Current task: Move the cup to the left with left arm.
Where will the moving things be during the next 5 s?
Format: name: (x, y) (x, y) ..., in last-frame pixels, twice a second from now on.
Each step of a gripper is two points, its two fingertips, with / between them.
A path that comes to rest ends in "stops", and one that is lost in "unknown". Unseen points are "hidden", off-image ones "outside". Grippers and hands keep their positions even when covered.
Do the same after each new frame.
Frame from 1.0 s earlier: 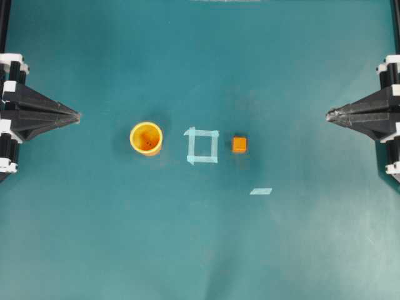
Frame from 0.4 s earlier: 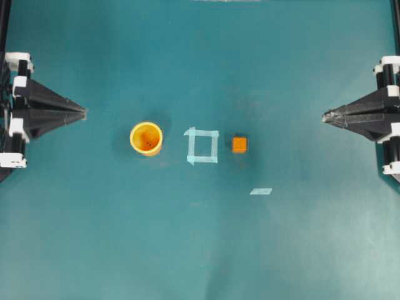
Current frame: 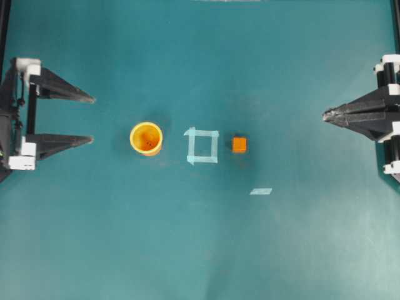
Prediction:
orange cup: (146, 139) (146, 139) (148, 139) (150, 138) (155, 138) (159, 136) (146, 132) (111, 141) (80, 145) (64, 145) (61, 145)
robot's left gripper: (98, 95)/(95, 143) (108, 113)/(105, 156) (129, 128)/(126, 167) (148, 119)/(148, 156) (164, 123)/(163, 160) (171, 122)/(171, 154) (160, 117)/(160, 151) (125, 125)/(123, 159) (95, 132)/(90, 166) (79, 131)/(74, 164) (78, 132)/(73, 164)
robot's right gripper: (333, 125)/(331, 109) (333, 124)/(332, 108) (338, 122)/(337, 105) (340, 121)/(339, 104) (340, 121)/(339, 105) (340, 121)/(339, 105) (340, 121)/(339, 105) (340, 122)/(339, 105) (340, 122)/(339, 105) (338, 117)/(338, 100) (338, 116)/(338, 100)

